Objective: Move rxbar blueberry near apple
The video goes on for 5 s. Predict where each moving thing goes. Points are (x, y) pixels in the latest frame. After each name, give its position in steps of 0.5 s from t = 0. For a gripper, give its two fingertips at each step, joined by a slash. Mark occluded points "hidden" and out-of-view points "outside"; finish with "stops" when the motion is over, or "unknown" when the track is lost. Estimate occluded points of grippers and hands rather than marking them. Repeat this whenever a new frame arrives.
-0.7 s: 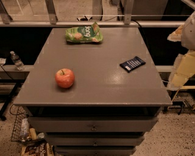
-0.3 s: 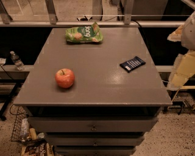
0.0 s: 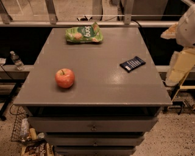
dark blue rxbar blueberry bar: (133, 64) (133, 64) (133, 64) (133, 64) (133, 64) (133, 64) (133, 64) (133, 64) (133, 64) (129, 57) (119, 57)
robot gripper with yellow fingers: (161, 36)/(169, 84) (147, 34)/(162, 74) (138, 36)/(156, 71) (133, 41)/(151, 72) (129, 46)/(146, 73) (126, 52)/(140, 75) (124, 58)/(135, 76) (125, 59)/(133, 72) (127, 59)/(131, 69) (122, 52)/(127, 63) (112, 53)/(118, 63)

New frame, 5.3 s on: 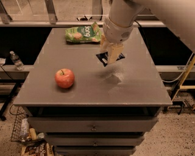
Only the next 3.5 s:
dark blue rxbar blueberry bar: (110, 58) (97, 62) (85, 65) (82, 67) (81, 68) (79, 69) (77, 70) (77, 70)
robot gripper with yellow fingers: (102, 54)/(110, 64) (89, 58)/(97, 67) (76, 62)/(85, 71) (74, 64)/(83, 73) (72, 64)/(81, 73) (70, 63)/(80, 73) (63, 55)/(87, 76) (63, 52)/(91, 75)

